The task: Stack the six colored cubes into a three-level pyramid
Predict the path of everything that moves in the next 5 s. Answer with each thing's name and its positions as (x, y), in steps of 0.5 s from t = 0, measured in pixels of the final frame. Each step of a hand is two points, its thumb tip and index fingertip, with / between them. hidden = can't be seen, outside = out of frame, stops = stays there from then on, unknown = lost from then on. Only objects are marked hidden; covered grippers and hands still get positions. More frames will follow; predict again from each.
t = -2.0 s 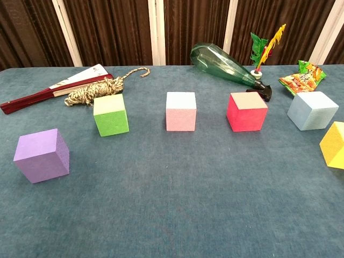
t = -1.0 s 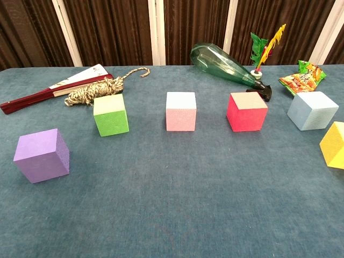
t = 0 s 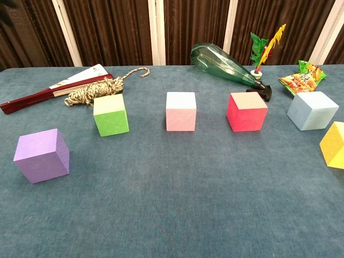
green cube: (111, 115) (111, 115) (111, 115) (111, 115) (112, 114) (137, 101) (149, 105) (153, 110) (154, 110) stops
left robot hand: (0, 70)/(16, 6) (58, 93)/(73, 44) (85, 113)/(96, 71) (99, 119)/(109, 80) (105, 120)/(113, 83) (129, 106)/(139, 68) (141, 110)/(156, 75) (145, 114)/(161, 80) (146, 115)/(163, 80) (146, 116)/(162, 82) (148, 118)/(165, 83)

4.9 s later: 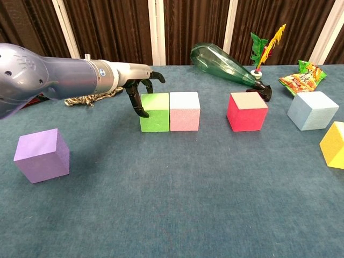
green cube: (154, 112) (154, 112) (154, 112) (154, 112) (154, 112) (156, 112) (160, 112) stops
pink cube: (184, 111) (184, 111) (184, 111) (184, 111) (184, 111) (186, 111) (190, 111) stops
left robot hand: (148, 117)/(164, 82) (149, 123)/(168, 87) (135, 116)/(154, 78) (127, 107)/(144, 73) (129, 107)/(144, 76) (138, 112)/(154, 81) (144, 114)/(161, 83) (136, 107)/(152, 75) (92, 83)/(106, 42) (28, 67)/(37, 8) outside

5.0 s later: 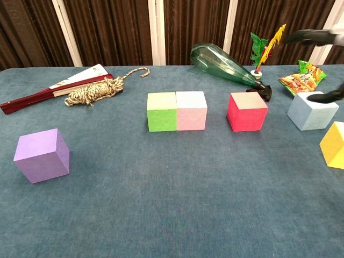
red cube: (247, 112) (247, 112) (247, 112) (247, 112) (243, 111) (232, 104) (224, 104) (221, 106) (221, 107) stops
right robot hand: (308, 98)/(285, 41) (259, 103)/(232, 60) (254, 111)/(231, 75) (252, 117)/(231, 84) (243, 114)/(227, 81) (232, 107)/(217, 73) (224, 108)/(208, 74) (221, 109)/(205, 76) (221, 111)/(204, 78) (220, 112)/(204, 79) (225, 111)/(208, 75)

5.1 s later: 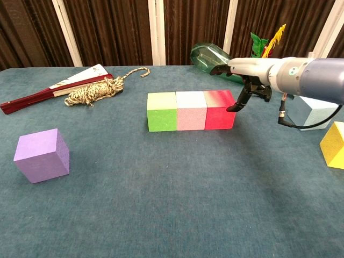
yellow cube: (341, 146) (341, 146) (341, 146) (341, 146) (341, 146) (341, 146) (341, 146) (341, 146) (341, 146) (340, 144) (325, 125)
right robot hand: (227, 110)/(211, 74) (254, 120)/(236, 82) (260, 133)/(242, 97) (253, 141)/(236, 103) (248, 144)/(232, 104) (261, 125)/(245, 85) (312, 110)/(298, 59) (328, 97)/(343, 51) (343, 148)/(336, 111) (343, 149)/(333, 111) (332, 132)/(317, 96)

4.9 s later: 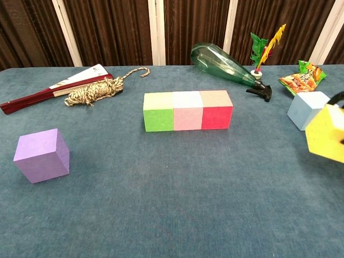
yellow cube: (334, 134) (291, 86) (243, 71) (222, 76) (212, 82) (208, 83) (207, 85) stops
right robot hand: (341, 141)/(326, 106) (297, 94)/(281, 54) (248, 78)/(231, 44) (223, 82)/(207, 54) (212, 86)/(199, 60) (207, 88)/(195, 61) (206, 89)/(194, 62) stops

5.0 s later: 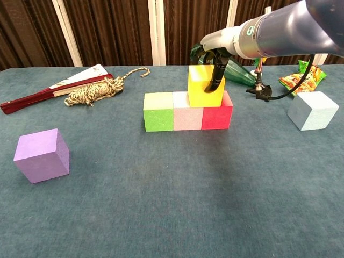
left robot hand: outside outside outside outside outside outside outside outside (0, 159)/(16, 97) (27, 164)/(48, 106) (26, 161)/(42, 105)
right robot hand: (205, 91)/(193, 63) (205, 92)/(192, 64) (205, 89)/(192, 63) (211, 94)/(194, 60) (215, 93)/(197, 58) (235, 90)/(217, 51) (313, 96)/(296, 45) (341, 103)/(331, 45) (343, 105)/(333, 47) (343, 105)/(334, 46) (343, 103)/(332, 50)

